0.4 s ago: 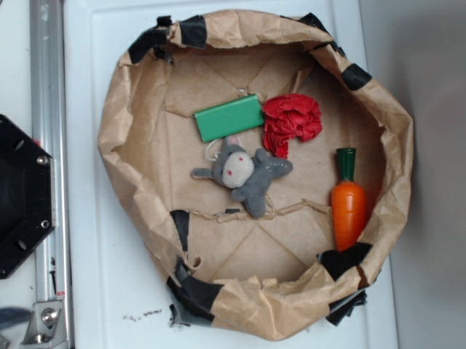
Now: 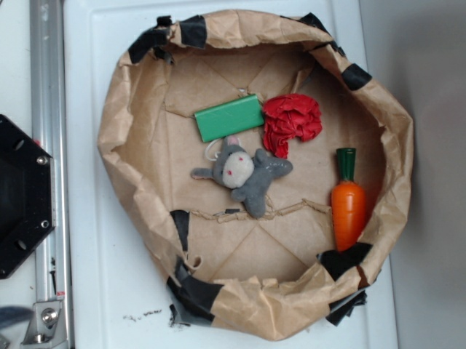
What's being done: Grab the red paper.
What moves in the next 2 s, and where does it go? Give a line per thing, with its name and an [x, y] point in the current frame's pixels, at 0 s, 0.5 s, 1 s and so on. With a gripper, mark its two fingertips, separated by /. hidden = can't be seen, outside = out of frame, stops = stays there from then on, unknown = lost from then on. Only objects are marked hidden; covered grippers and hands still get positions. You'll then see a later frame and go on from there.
crumpled red paper: [291, 124] [291, 124] [291, 123] [295, 122] [304, 125]
gray plush donkey: [243, 174] [243, 174] [247, 172] [252, 169] [244, 175]
black robot gripper: outside [164, 122]/[156, 167] [269, 111]/[256, 151] [309, 101]/[292, 142] [317, 98]/[306, 142]

